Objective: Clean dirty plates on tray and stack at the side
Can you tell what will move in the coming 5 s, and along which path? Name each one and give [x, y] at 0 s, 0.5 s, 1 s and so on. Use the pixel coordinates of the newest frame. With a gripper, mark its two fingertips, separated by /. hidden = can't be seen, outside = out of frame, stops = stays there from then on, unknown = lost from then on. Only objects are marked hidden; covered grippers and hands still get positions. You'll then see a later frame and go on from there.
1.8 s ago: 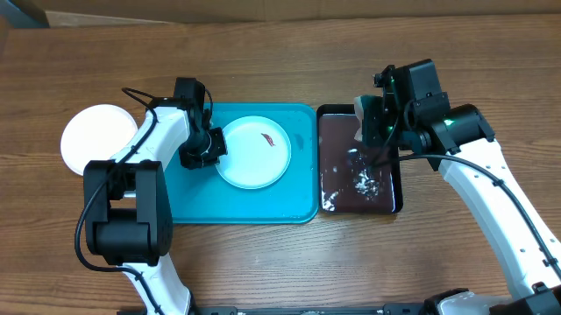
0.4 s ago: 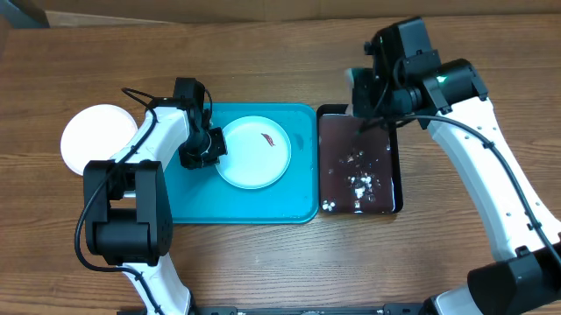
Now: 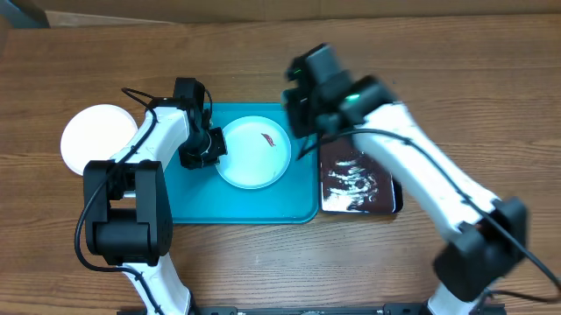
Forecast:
green sponge: [292, 111] hidden hidden hidden hidden [273, 144] [272, 144] [265, 142] [255, 128] [251, 118] [251, 118]
robot's right gripper: [297, 119]/[297, 119] [279, 133]/[279, 133] [278, 141]/[283, 139] [277, 143]/[284, 139] [275, 144]/[285, 137] [280, 141]/[280, 141] [275, 139]/[276, 139] [266, 145]/[267, 145] [260, 128]/[261, 127] [254, 129]/[254, 129] [257, 118]/[258, 118]

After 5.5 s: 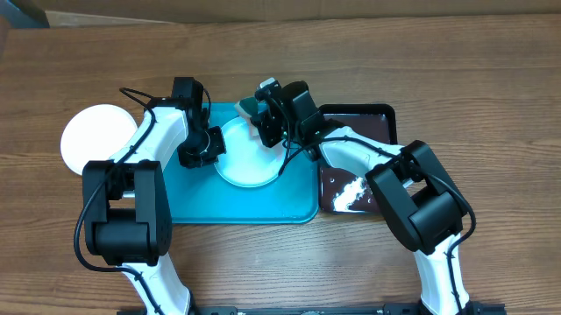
light blue plate: [252, 151] [252, 151] [252, 151] [252, 151] [252, 151] [252, 151] [252, 151] [251, 151] [251, 152] [275, 133] [299, 114]
green sponge: [251, 117] [253, 118] [255, 120] [265, 108] [322, 118] [365, 142] [371, 150] stops
robot's left gripper: [216, 160]/[216, 160] [216, 160]/[216, 160] [216, 160]/[216, 160] [216, 160]/[216, 160] [216, 160]/[216, 160] [216, 160]/[216, 160] [216, 160]/[217, 160] [214, 162]/[219, 160] [216, 164]/[216, 164] [207, 132]/[207, 132] [256, 107]/[256, 107]
robot's right gripper: [254, 120]/[255, 120] [254, 118]/[254, 118] [259, 121]/[259, 121] [262, 115]/[262, 115] [333, 124]/[333, 124] [370, 145]/[370, 145] [360, 147]/[389, 149] [407, 116]/[447, 129] [424, 117]/[464, 133] stops

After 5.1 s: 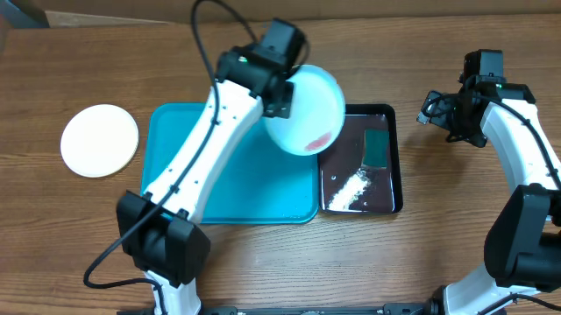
light blue plate: [304, 110] [334, 112] [354, 109] [363, 108] [323, 119] [208, 103] [115, 128] [87, 144] [97, 141] stops
robot's left gripper: [267, 102]/[267, 102] [309, 104]/[309, 104] [327, 99]/[327, 99] [331, 101]/[332, 101] [282, 111]/[282, 111] [173, 107]/[173, 107] [74, 166]/[74, 166] [63, 176]/[63, 176] [68, 172]/[72, 164] [82, 166]/[102, 134] [151, 128]/[182, 111]

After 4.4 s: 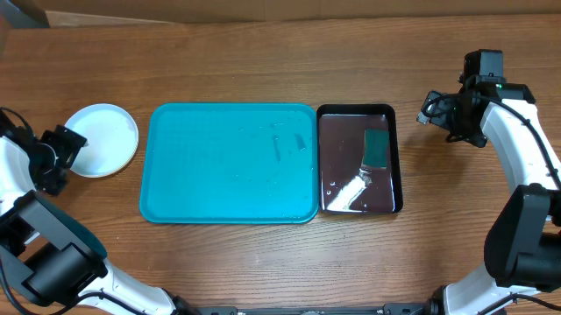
robot's left gripper: [71, 176]/[90, 142] [141, 131]/[170, 111] [167, 126]/[200, 112] stops
robot's right gripper: [424, 117]/[464, 133] [424, 117]/[464, 133] [424, 117]/[464, 133] [424, 116]/[464, 132] [471, 79]/[522, 100] [501, 126]/outside [519, 177]/outside [460, 170]/[509, 163] [428, 169]/[468, 168] [407, 180]/[454, 173] [406, 180]/[454, 173]

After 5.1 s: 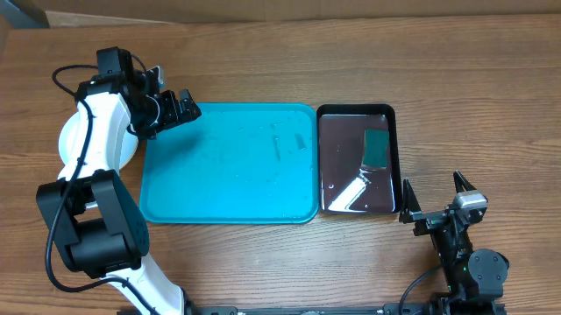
robot's left gripper: [166, 126]/[199, 112] [166, 126]/[199, 112] [160, 98]/[201, 90] [139, 98]/[190, 95] [147, 162]/[198, 161] [158, 168]/[206, 171] [152, 162]/[203, 172] [158, 169]/[206, 176] [162, 183]/[205, 182] stops

